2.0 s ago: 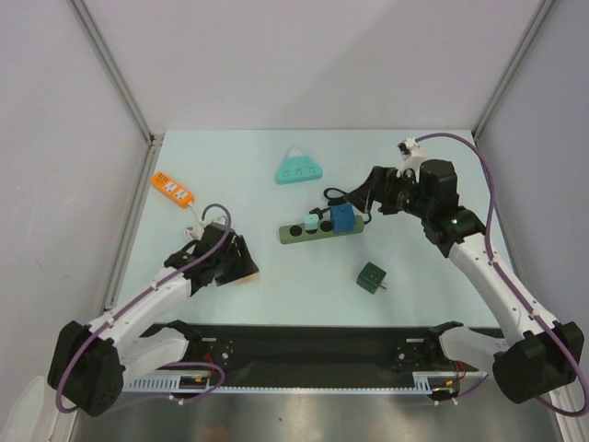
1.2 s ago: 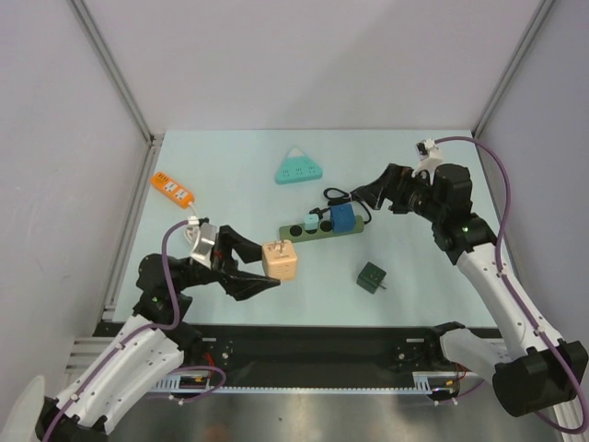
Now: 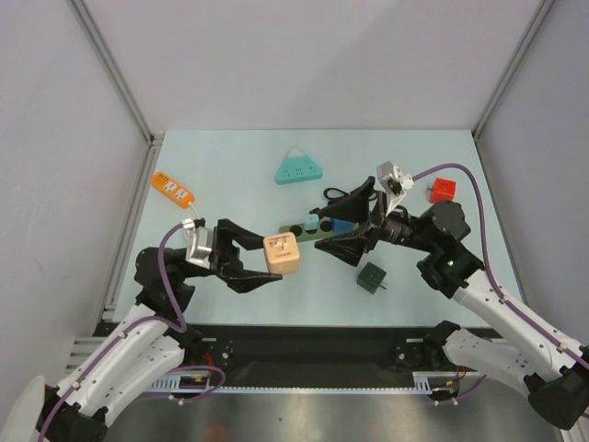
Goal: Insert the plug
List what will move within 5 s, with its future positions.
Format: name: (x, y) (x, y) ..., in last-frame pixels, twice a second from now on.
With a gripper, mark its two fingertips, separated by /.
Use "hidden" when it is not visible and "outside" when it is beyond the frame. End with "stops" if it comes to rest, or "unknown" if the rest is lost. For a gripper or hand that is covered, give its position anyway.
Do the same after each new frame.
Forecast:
beige cube plug adapter: (282, 253) (267, 212) (244, 187) (243, 187) (241, 191) (246, 193) (265, 194) (326, 178) (326, 191) (329, 189) (335, 192)
coiled white cord: (201, 249) (201, 249) (201, 249) (201, 249) (201, 249) (201, 249) (201, 249) (201, 249) (201, 249) (203, 248) (220, 236)
robot's left gripper: (283, 245)/(282, 273) (264, 200)/(268, 206) (251, 193)/(248, 195) (250, 191)/(245, 194) (248, 195)/(242, 198) (248, 197)/(242, 197) (254, 207)/(252, 198) (179, 191)/(192, 163) (162, 215)/(175, 193) (173, 234)/(174, 233) (206, 242)/(206, 242)
robot's right gripper: (315, 241)/(320, 211) (298, 241)/(319, 208) (265, 220)/(288, 183) (238, 224)/(259, 184) (228, 211)/(254, 175) (224, 201)/(244, 176) (247, 201)/(267, 179) (313, 185)/(334, 171) (312, 198)/(331, 184) (313, 197)/(330, 183) (323, 200)/(339, 186)

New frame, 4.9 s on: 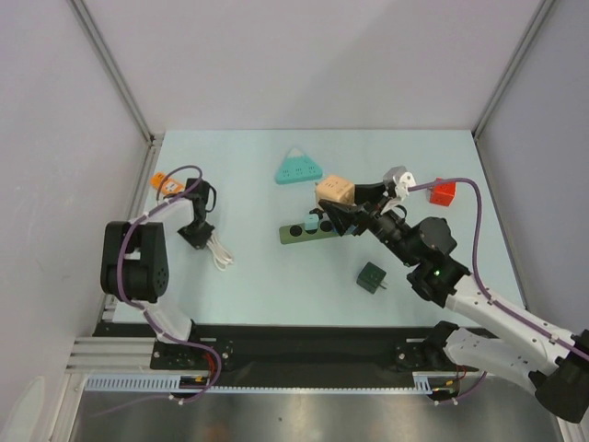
beige cube plug adapter: (335, 192) (338, 194) (337, 194) (338, 194) (345, 194) (346, 200) (343, 212) (355, 221) (353, 216) (347, 210) (320, 207)
orange power strip: (173, 187) (178, 178) (178, 178) (178, 178) (179, 180) (178, 196) (184, 221) (184, 222) (183, 221) (193, 233) (216, 243)
coiled white cord: (214, 245) (255, 181) stops
robot's left gripper: (203, 247)/(203, 247) (231, 162)/(248, 156) (192, 160)/(205, 165) (168, 144)/(168, 144) (173, 166)/(173, 166) (177, 181)/(177, 181) (182, 219)/(182, 219) (189, 216)/(189, 216) (156, 217)/(156, 217) (180, 222)/(180, 222) (206, 239)/(206, 239)
robot's right gripper: (321, 200)/(337, 185) (323, 202)/(341, 188) (324, 202)/(341, 188) (325, 199)/(342, 187) (330, 201)/(347, 189) (331, 207)/(348, 192) (330, 219)/(345, 204) (341, 229)/(355, 216) (340, 223)/(356, 211) (332, 221)/(349, 208) (337, 219)/(354, 207)

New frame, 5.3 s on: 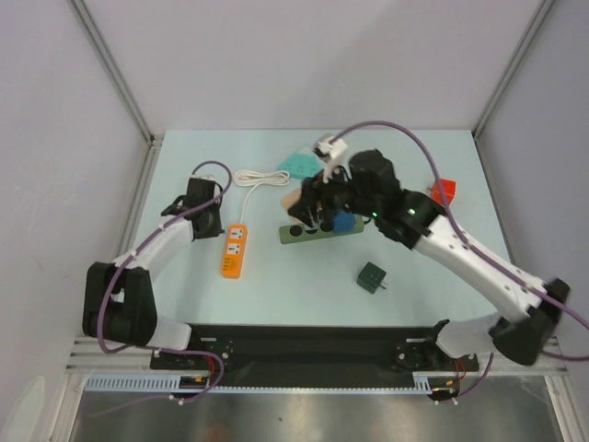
beige cube plug adapter: (295, 204) (237, 228) hidden hidden hidden hidden hidden hidden hidden (232, 248) (233, 247)
robot's left gripper: (214, 233)/(214, 233) (180, 233)/(194, 215) (178, 257)/(185, 235) (180, 261)/(187, 240) (180, 261)/(187, 240) (179, 261)/(188, 240) (178, 261)/(186, 240) (173, 258)/(182, 237) (172, 257)/(180, 237) (172, 252)/(182, 232) (181, 242)/(193, 226)
robot's right gripper: (289, 211)/(305, 198) (235, 235)/(241, 216) (227, 247)/(229, 228) (235, 248)/(238, 230) (234, 254)/(236, 236) (234, 255)/(236, 237) (232, 256)/(234, 238) (230, 259)/(232, 241) (229, 260)/(231, 243) (225, 259)/(229, 241) (233, 268)/(239, 242)

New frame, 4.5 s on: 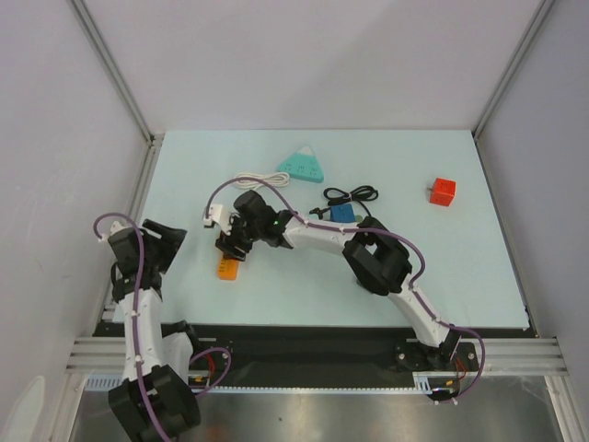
robot's left gripper: (173, 251)/(183, 231) (181, 242)/(193, 226) (196, 233)/(199, 229) (219, 235)/(219, 235) (220, 236)/(220, 236) (221, 239)/(221, 239) (221, 242)/(221, 242) (208, 218)/(208, 218) (210, 222)/(210, 222) (209, 223)/(209, 223) (229, 236)/(229, 236)
robot's right gripper: (226, 259)/(230, 241) (233, 268)/(239, 242) (231, 252)/(236, 231) (234, 248)/(234, 248) (234, 247)/(234, 247) (233, 251)/(233, 251) (246, 276)/(246, 276) (248, 268)/(248, 268) (237, 240)/(237, 240) (247, 244)/(247, 244) (266, 221)/(266, 221)

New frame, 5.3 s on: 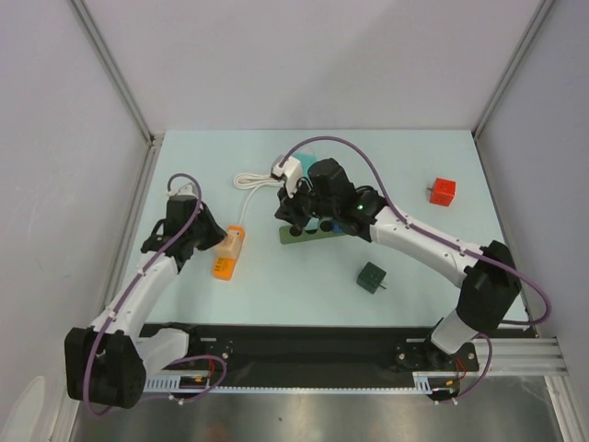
beige cube plug adapter: (227, 245) (228, 245) (224, 245) (217, 242) (214, 240) (214, 240) (214, 240) (214, 240) (214, 240) (214, 240) hidden
orange power strip: (228, 252) (228, 252) (226, 251) (220, 249) (215, 248) (215, 248) (215, 248) (215, 248) (215, 248) (215, 248) hidden
red cube plug adapter: (443, 192) (443, 192) (443, 192) (443, 192) (443, 192) (442, 192) (441, 189) (440, 186) (417, 182) (353, 184) (322, 200)
robot's left gripper: (225, 233)/(225, 233) (257, 239)/(257, 239) (250, 240)/(250, 240) (244, 231)/(249, 230) (288, 212)/(304, 217) (296, 216)/(310, 221) (299, 217)/(313, 222) (299, 217)/(313, 222) (298, 214)/(314, 220) (292, 196)/(312, 215) (300, 197)/(321, 224)
robot's right gripper: (276, 214)/(276, 214) (297, 195)/(325, 178) (318, 192)/(350, 180) (374, 209)/(406, 215) (429, 210)/(456, 228) (430, 196)/(453, 203) (431, 189)/(450, 193) (432, 180)/(456, 182) (426, 183)/(447, 185) (337, 175)/(359, 172) (315, 199)/(334, 201)

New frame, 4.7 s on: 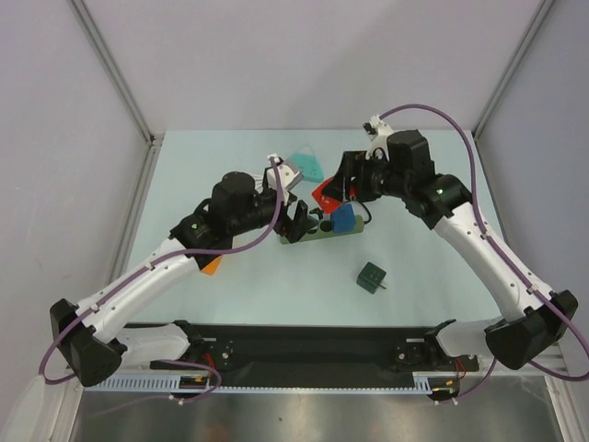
red cube plug adapter: (328, 195) (318, 203) (316, 208) (316, 209) (323, 211) (327, 205) (331, 202) (329, 197) (332, 202) (336, 203) (380, 177)
robot's left gripper: (297, 198)/(318, 220) (302, 197)/(323, 224) (301, 195)/(323, 221) (305, 198)/(321, 220) (319, 214)/(332, 235) (327, 209)/(333, 226) (341, 209)/(335, 227) (341, 206)/(333, 224) (343, 213)/(339, 228) (338, 215)/(334, 238) (295, 186)/(295, 186)
robot's right gripper: (325, 190)/(345, 188) (313, 195)/(331, 199) (306, 199)/(323, 203) (305, 200)/(321, 204) (309, 193)/(328, 193) (347, 193)/(361, 178) (333, 219)/(339, 189) (322, 209)/(325, 189) (317, 204)/(323, 189) (314, 204)/(321, 190) (371, 164)/(387, 160)

